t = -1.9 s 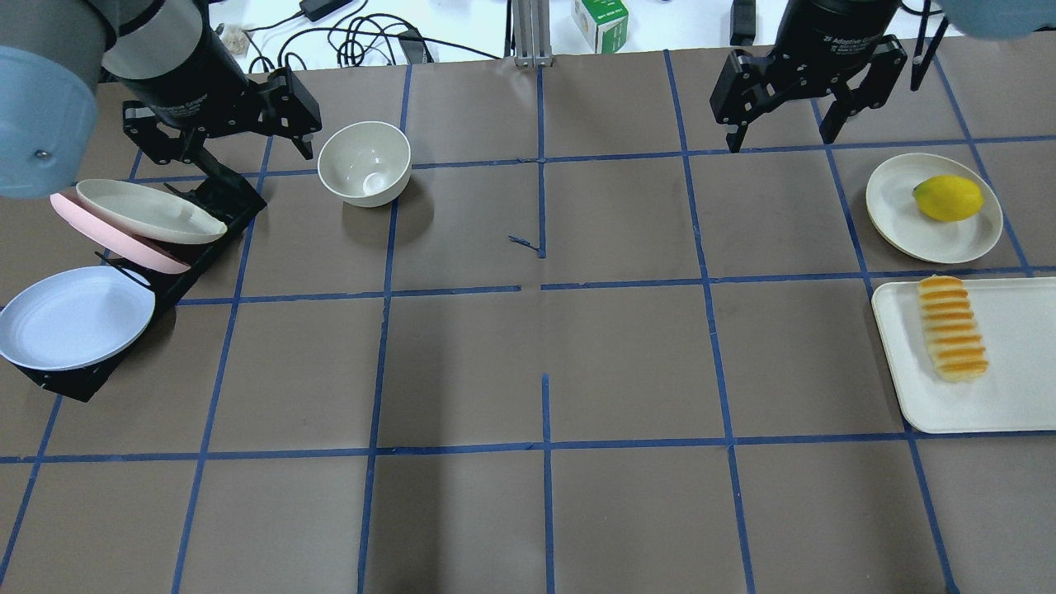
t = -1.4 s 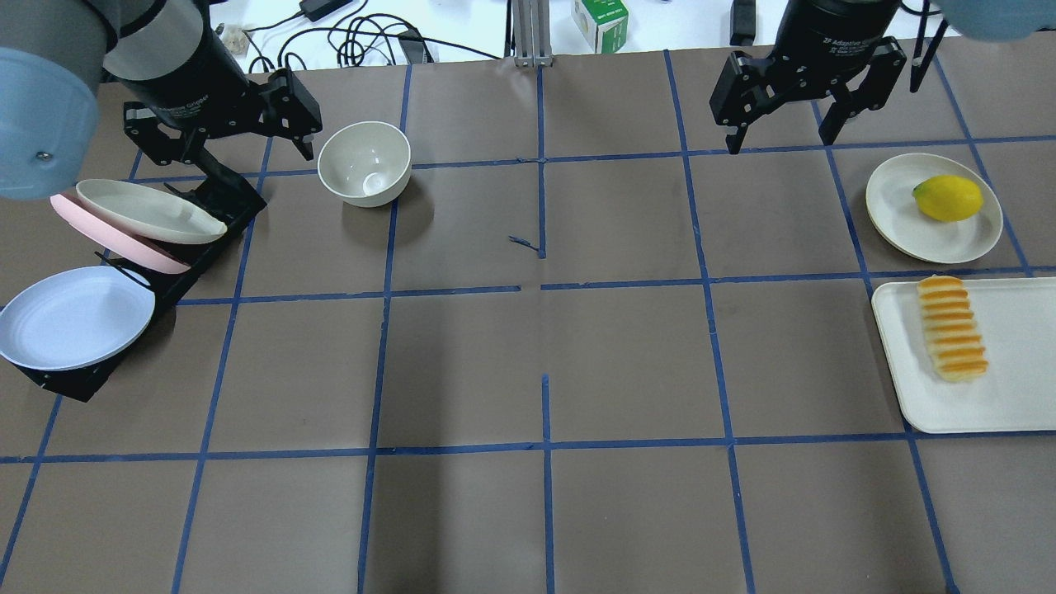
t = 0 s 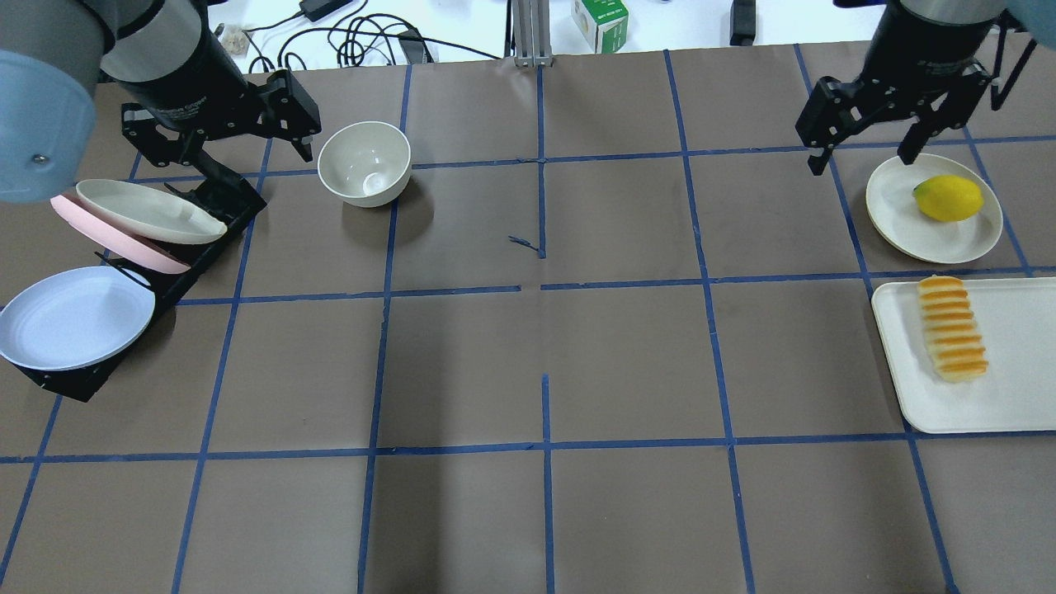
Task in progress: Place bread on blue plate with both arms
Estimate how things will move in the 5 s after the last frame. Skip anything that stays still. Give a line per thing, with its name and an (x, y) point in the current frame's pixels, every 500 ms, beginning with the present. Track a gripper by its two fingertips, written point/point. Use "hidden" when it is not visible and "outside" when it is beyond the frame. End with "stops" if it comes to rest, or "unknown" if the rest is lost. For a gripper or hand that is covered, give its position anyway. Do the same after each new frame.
blue plate: (76, 317) (76, 317) (76, 317) (76, 317) (76, 317) (76, 317) (76, 317) (76, 317) (76, 317) (63, 314) (41, 307)
striped bread loaf: (952, 327) (952, 327) (952, 327) (952, 327) (952, 327) (952, 327) (954, 328) (968, 319) (980, 301) (959, 255) (903, 230)
robot's left gripper: (218, 170)/(304, 152) (221, 189)/(307, 172) (215, 207)/(299, 190) (56, 210)/(139, 175) outside outside outside/(1, 312) outside/(12, 329) outside/(11, 343) outside outside
robot's right gripper: (816, 169)/(900, 160) (893, 210)/(972, 204) (916, 262)/(985, 257) (919, 296)/(982, 291) (918, 311)/(979, 305) (917, 321)/(977, 314) (921, 325)/(975, 316) (952, 316)/(966, 314) (968, 294)/(977, 292) (949, 252)/(957, 250) (903, 221)/(910, 219)

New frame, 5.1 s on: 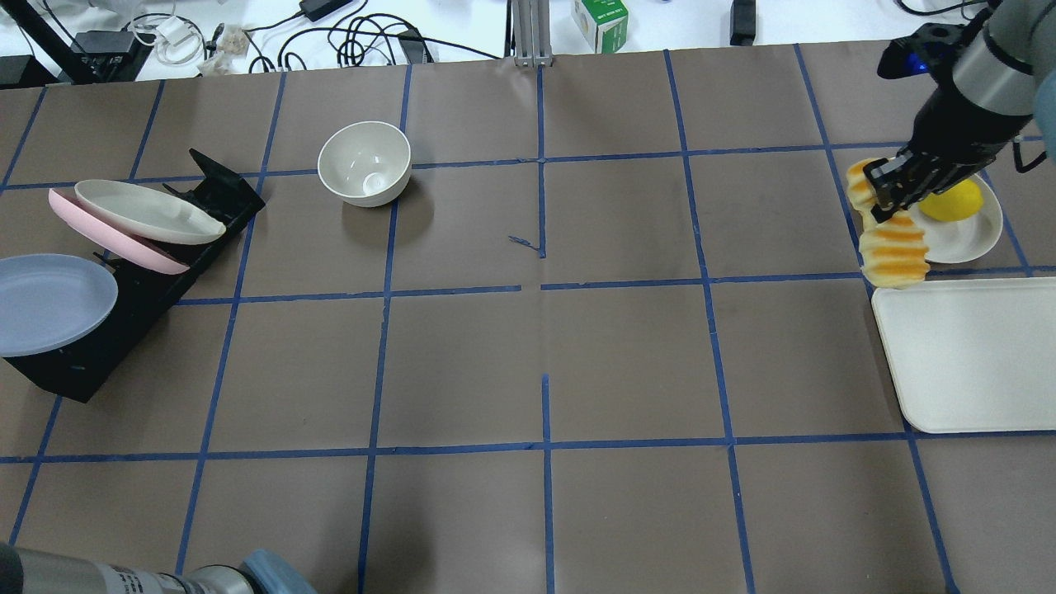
blue plate: (35, 305) (8, 289) (122, 226) (287, 175) (461, 177) (531, 236) (551, 275) (551, 284) stops
striped bread loaf: (888, 224) (833, 227) (811, 230) (793, 237) (775, 255) (742, 262) (696, 262) (666, 263) (590, 270) (571, 282) (561, 288)
robot's left gripper: outside outside outside (216, 192)/(216, 192) (397, 208)/(397, 208) (472, 268)/(472, 268) (496, 305)/(496, 305) (469, 302)/(491, 287) (436, 226)/(487, 192) (409, 184)/(468, 146) (327, 188)/(405, 164)
robot's right gripper: (881, 218)/(889, 217) (820, 217)/(828, 215) (805, 219)/(813, 217) (785, 224)/(792, 222) (767, 247)/(775, 245) (734, 253)/(741, 252) (687, 253)/(694, 251) (660, 251)/(667, 251) (586, 256)/(592, 256) (554, 282)/(561, 283) (536, 263)/(576, 269)

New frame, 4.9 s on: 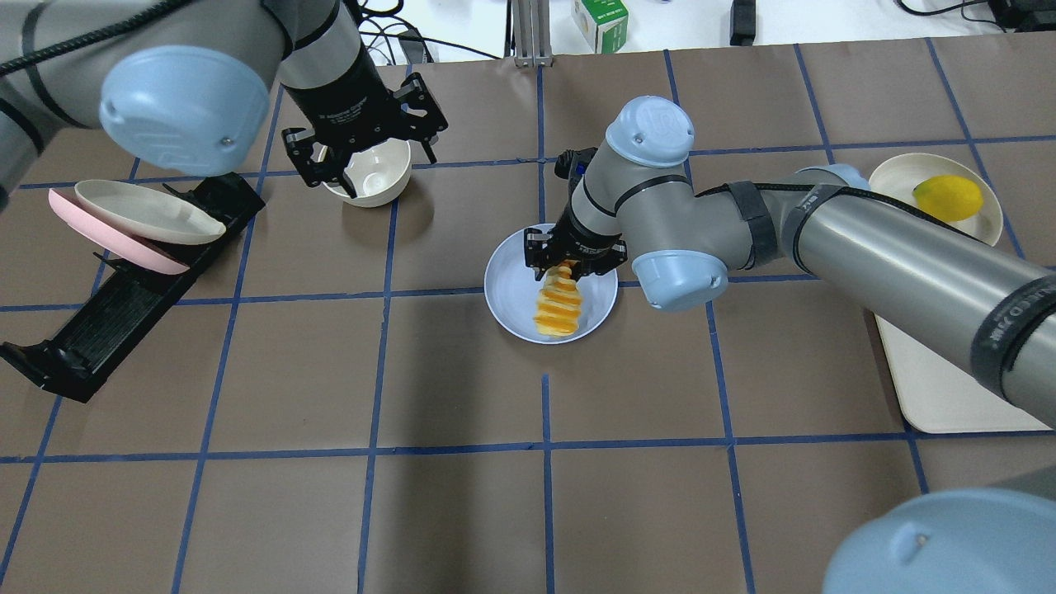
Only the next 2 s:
robot's left gripper: (356, 188)/(428, 156) (283, 204)/(369, 192) (263, 185)/(348, 176) (271, 152)/(354, 142) (269, 151)/(351, 142)
robot's right gripper: (541, 274)/(566, 277) (545, 234)/(604, 242) (600, 199)/(665, 204) (702, 189)/(783, 187) (714, 216)/(795, 213)

